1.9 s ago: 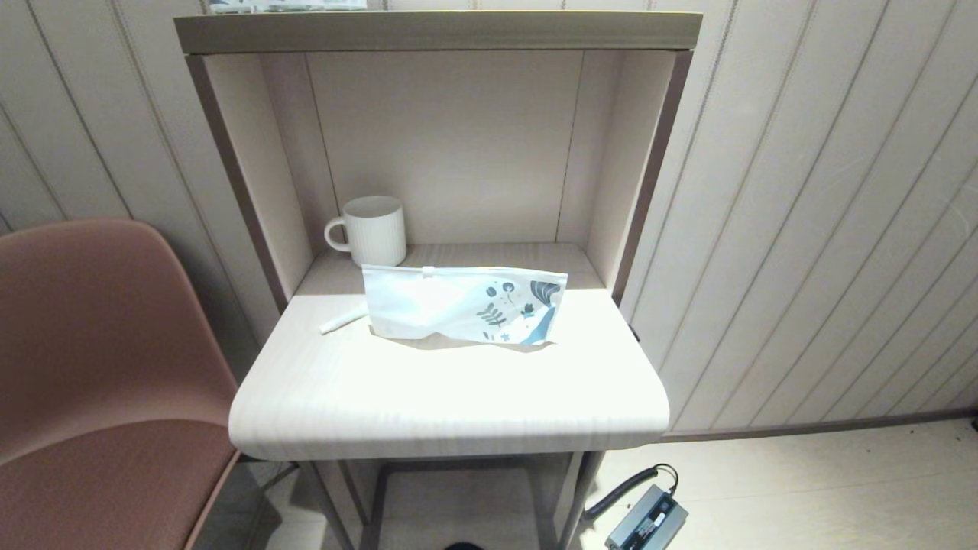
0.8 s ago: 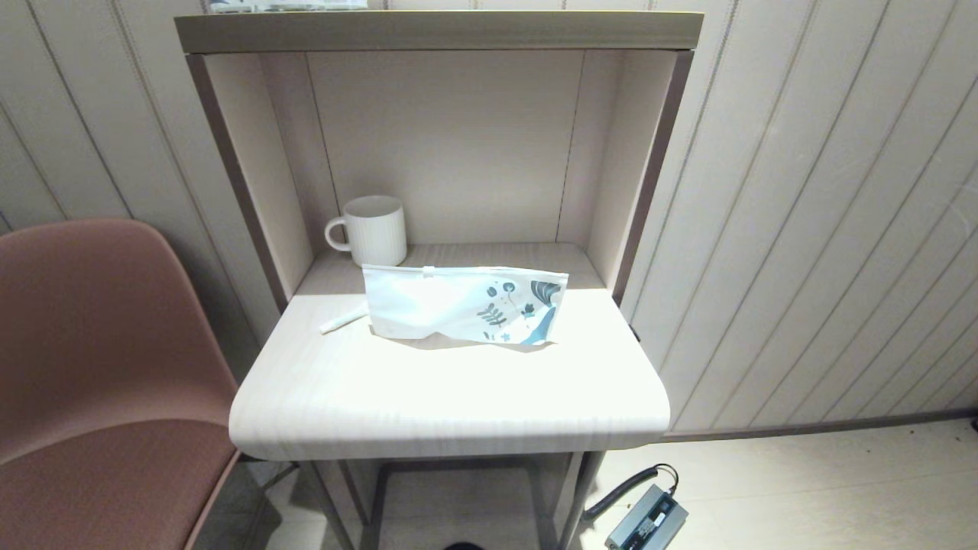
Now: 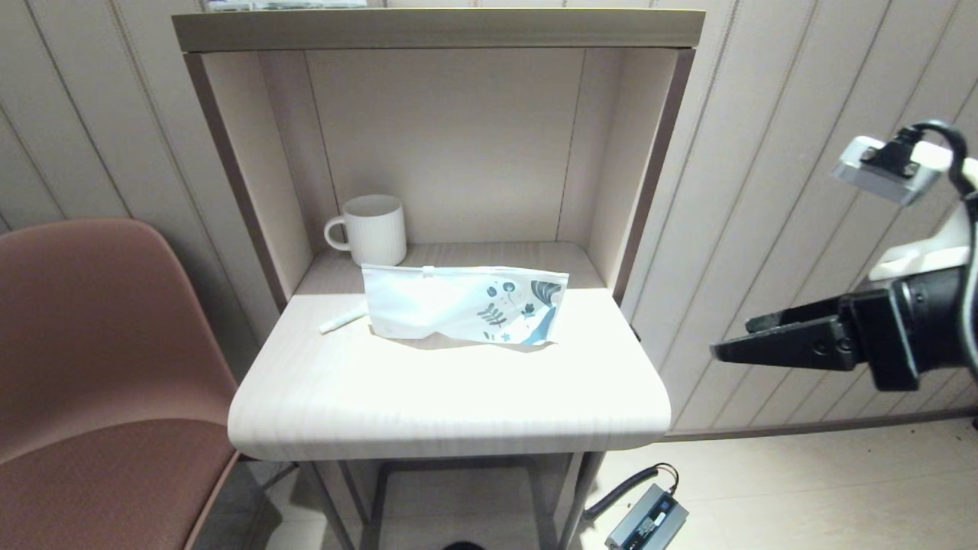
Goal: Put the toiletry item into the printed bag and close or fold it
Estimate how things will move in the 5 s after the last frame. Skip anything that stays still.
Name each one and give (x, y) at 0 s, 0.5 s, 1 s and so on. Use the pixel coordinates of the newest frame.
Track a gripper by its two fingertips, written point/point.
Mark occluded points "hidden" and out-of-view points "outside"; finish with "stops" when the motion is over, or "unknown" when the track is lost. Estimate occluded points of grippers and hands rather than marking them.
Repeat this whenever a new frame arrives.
robot's right gripper: (711, 352)/(746, 327) (607, 330)/(641, 293) (549, 319)/(581, 286) (511, 321)/(544, 285) (505, 313)/(539, 278) (498, 319)/(532, 282) (500, 320)/(534, 284) (502, 317)/(535, 281) (502, 321)/(534, 284) (511, 312)/(528, 291) (514, 310)/(516, 308)

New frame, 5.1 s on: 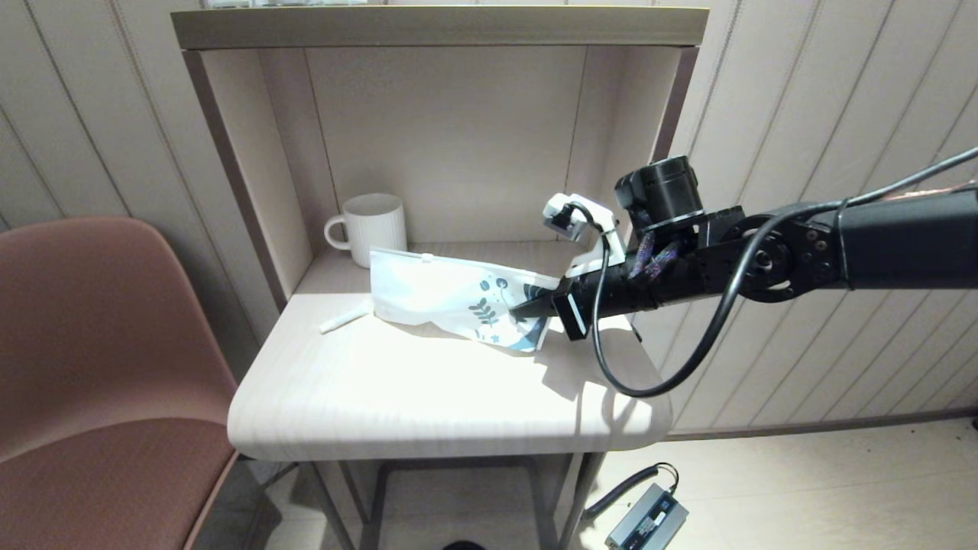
white zip bag with blue leaf print: (462, 299) (499, 268) (513, 316) (526, 369) (501, 380) (472, 389) (448, 396) (443, 391) (437, 387) (431, 398) (424, 409)
robot's left gripper: outside outside outside (227, 273)/(226, 274) (316, 318)/(311, 329) (335, 310)/(295, 385) (372, 318)/(336, 410) (387, 325)/(351, 425) (387, 331)/(351, 436) (379, 364)/(363, 410) (373, 391)/(371, 396)
robot's right gripper: (515, 310)/(516, 309) (557, 285)/(558, 284) (644, 307)/(644, 304) (650, 376)/(649, 372) (599, 414)/(599, 411) (570, 400)/(570, 396) (554, 394)/(554, 391) (545, 389)/(546, 386) (541, 384)/(542, 381) (537, 388)/(537, 384) (530, 392)/(531, 389)

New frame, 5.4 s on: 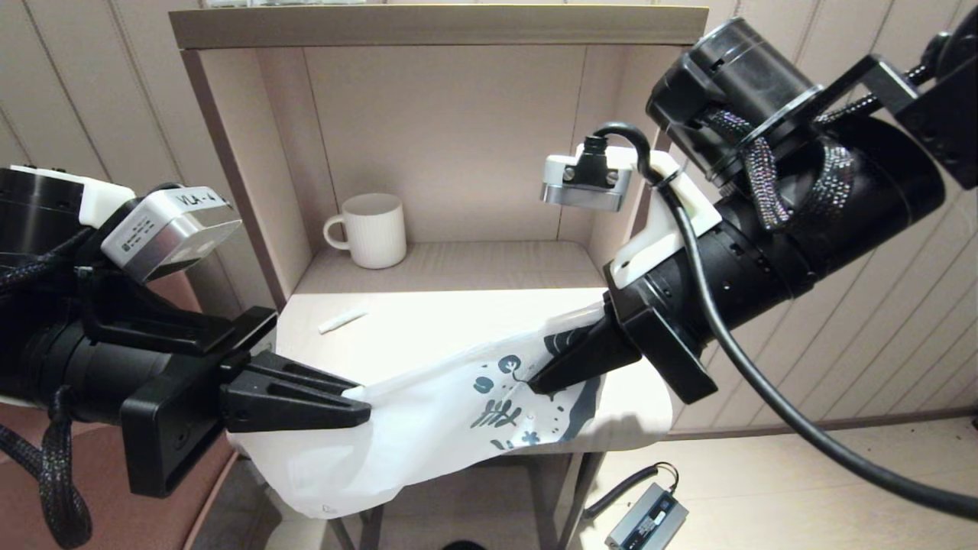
white zip bag with blue leaf print: (419, 419) (429, 414) (449, 405) (481, 394) (500, 387) (501, 380) (501, 368) (531, 332) (553, 317) (564, 314) (565, 316)
robot's left gripper: (372, 403)/(370, 408) (370, 415)/(369, 420) (368, 424)/(367, 430) (363, 428)/(361, 434) (360, 431)/(359, 436) (362, 423)/(357, 440) (369, 395)/(346, 474) (315, 385)/(301, 455) (301, 377)/(300, 388) (320, 348)/(322, 353) (322, 303)/(344, 330)
robot's right gripper: (534, 392)/(534, 389) (547, 381)/(548, 378) (561, 370)/(562, 367) (590, 357)/(590, 355) (602, 358)/(603, 355) (602, 359)/(602, 356) (601, 357)/(601, 355) (628, 328)/(629, 325) (657, 315)/(657, 313) (667, 314)/(667, 312) (667, 320)/(667, 318)

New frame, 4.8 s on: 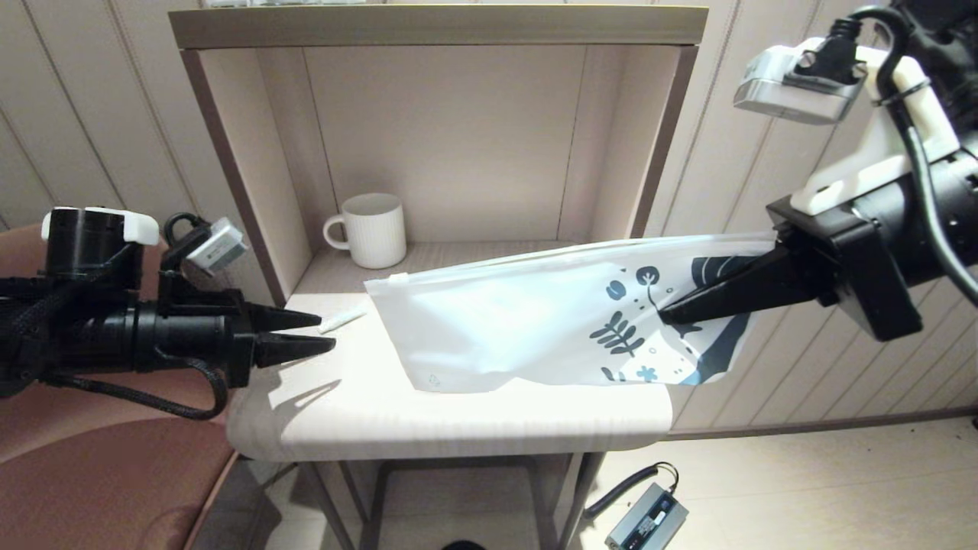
white zip bag with blue leaf print: (565, 315) (565, 318) (559, 318) (556, 316) (554, 322) (534, 328) (503, 296) (488, 275) (479, 293) (471, 306) (468, 304)
small white toiletry tube: (345, 318) (345, 318) (346, 318) (350, 318) (353, 305) (364, 251) (378, 193) (419, 206) (467, 229) (485, 243) (490, 261)
robot's left gripper: (320, 319)/(334, 340) (332, 306)/(360, 337) (339, 308)/(366, 337) (352, 324)/(354, 326) (352, 325)/(354, 327) (359, 242)/(361, 243) (368, 191)/(370, 192) (409, 208)/(411, 210) (459, 235)/(461, 237) (480, 242)/(481, 245) (485, 272)/(486, 276)
robot's right gripper: (667, 319)/(667, 316) (665, 322)/(665, 320) (662, 322)/(661, 319) (659, 321)/(659, 319) (659, 327)/(659, 325) (629, 335)/(629, 332) (563, 305)/(565, 303) (541, 279)/(544, 277) (538, 296)/(540, 294) (536, 312)/(538, 309) (531, 307)/(533, 305)

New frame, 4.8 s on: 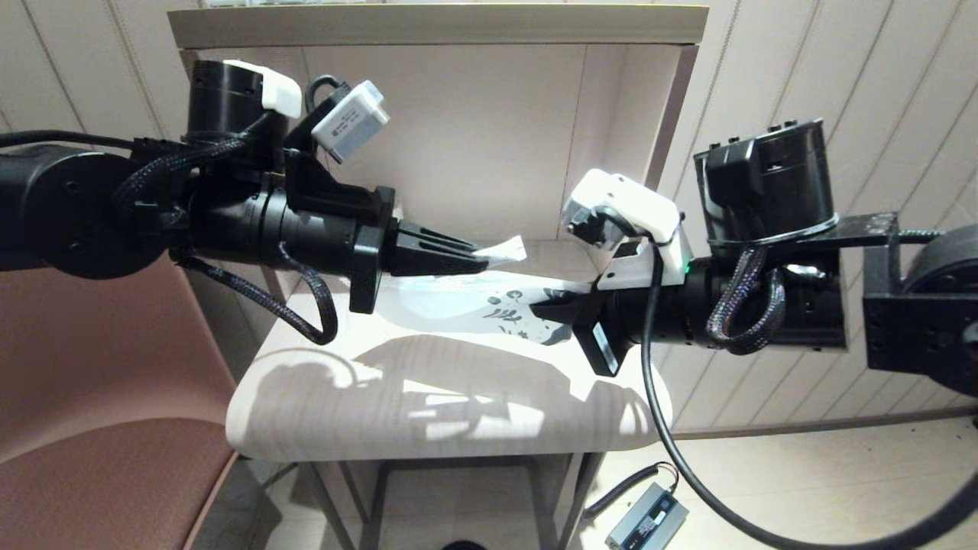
white zip bag with blue leaf print: (469, 306) (466, 303) (464, 307) (461, 312) (460, 318) (456, 320) (453, 325) (452, 327) (452, 321) (452, 315) (451, 307)
small white toiletry tube: (492, 255) (486, 271) (479, 249) (472, 228) (465, 259) (471, 272) (475, 286) (476, 289) (472, 273) (459, 258) (451, 261)
robot's left gripper: (485, 257)/(486, 261) (479, 276)/(480, 280) (471, 281)/(471, 285) (463, 225)/(464, 229) (456, 261)/(456, 265) (462, 268)/(462, 273) (468, 285)/(469, 289) (468, 298)/(468, 303) (465, 267)/(465, 272) (454, 254)/(454, 259) (442, 250)/(443, 256)
robot's right gripper: (534, 309)/(535, 307) (530, 309)/(532, 306) (528, 311)/(530, 308) (528, 318)/(530, 315) (527, 323)/(529, 320) (520, 323)/(522, 320) (519, 325)/(521, 323) (518, 325)/(519, 322) (516, 327)/(518, 324) (516, 319)/(518, 317) (513, 307)/(514, 305)

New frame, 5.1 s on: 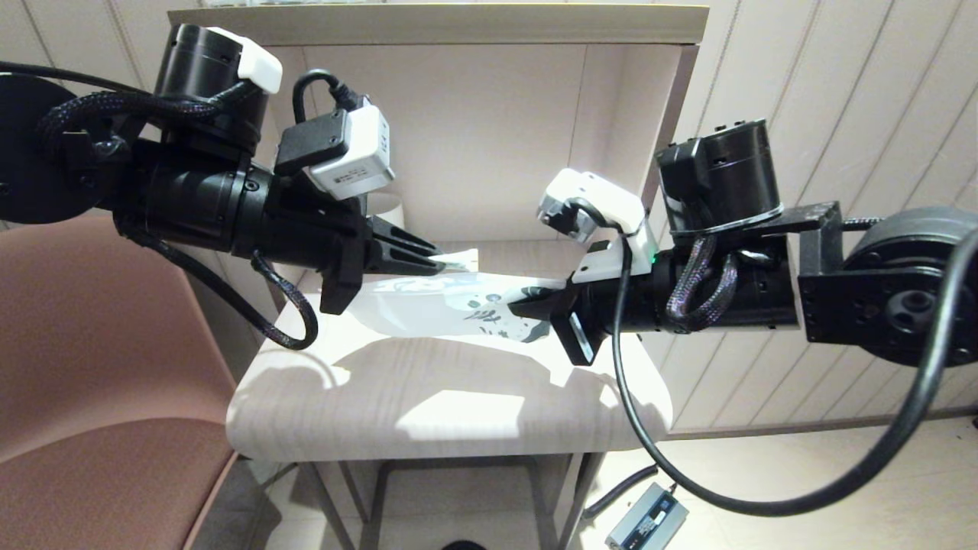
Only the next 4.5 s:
small white toiletry tube: (449, 263) (446, 276) (449, 294) (458, 304) (462, 312) (462, 314) (458, 318) hidden hidden hidden
robot's left gripper: (442, 257)/(442, 262) (438, 269)/(438, 274) (441, 289)/(441, 294) (449, 296)/(449, 301) (456, 305)/(456, 311) (459, 290)/(459, 326) (458, 256)/(458, 333) (444, 193)/(458, 284) (432, 225)/(433, 227) (384, 271)/(385, 272)
robot's right gripper: (512, 308)/(513, 306) (510, 309)/(511, 307) (509, 310)/(511, 307) (508, 312)/(510, 309) (508, 314)/(510, 312) (508, 314)/(510, 312) (510, 313)/(512, 311) (512, 313)/(513, 311) (522, 315)/(524, 312) (530, 300)/(532, 298)

